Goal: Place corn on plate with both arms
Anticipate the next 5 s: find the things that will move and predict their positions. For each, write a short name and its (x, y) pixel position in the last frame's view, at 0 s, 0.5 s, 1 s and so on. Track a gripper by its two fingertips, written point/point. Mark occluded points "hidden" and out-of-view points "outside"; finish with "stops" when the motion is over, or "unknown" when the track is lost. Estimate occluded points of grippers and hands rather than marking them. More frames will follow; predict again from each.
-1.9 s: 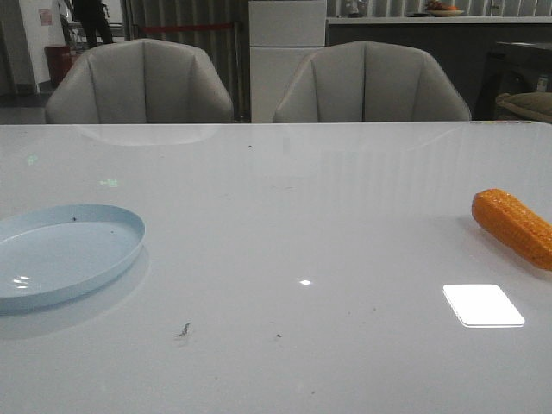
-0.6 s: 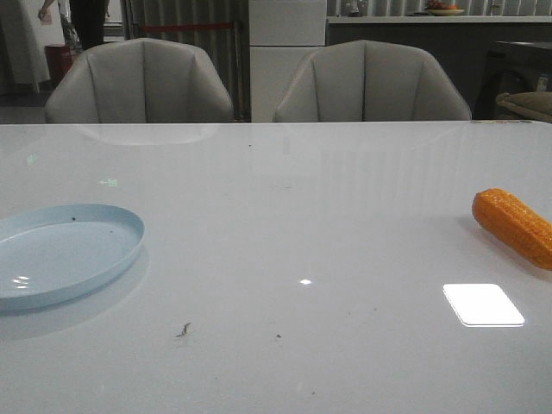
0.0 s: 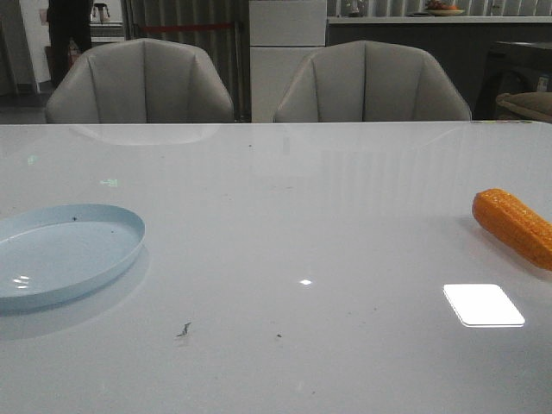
light blue plate: (47, 257) (47, 257) (47, 257) (47, 257) (47, 257) (70, 228) (107, 182) (163, 145) (270, 186) (275, 231) (278, 250)
robot's left gripper: outside outside outside outside outside outside outside (92, 147)/(101, 143) (208, 192)/(218, 189) (206, 244)/(217, 242) (190, 226)/(229, 221)

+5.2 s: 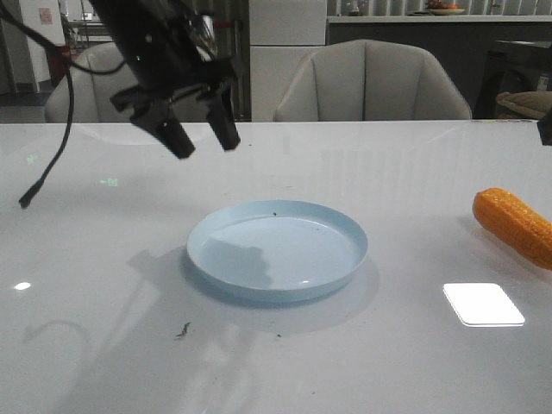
orange corn cob: (520, 229) (520, 229) (520, 229) (520, 229) (520, 229) (520, 229) (492, 209) (352, 184) (302, 226) (299, 231) (298, 233)
robot's left gripper: (198, 168)/(235, 161) outside outside outside outside outside outside outside outside outside outside
robot's right gripper: outside outside outside outside (516, 152)/outside (505, 190)/outside (489, 155)/(530, 158) (330, 126)/(368, 126) (272, 183)/(314, 178) (286, 52)/(337, 55) outside

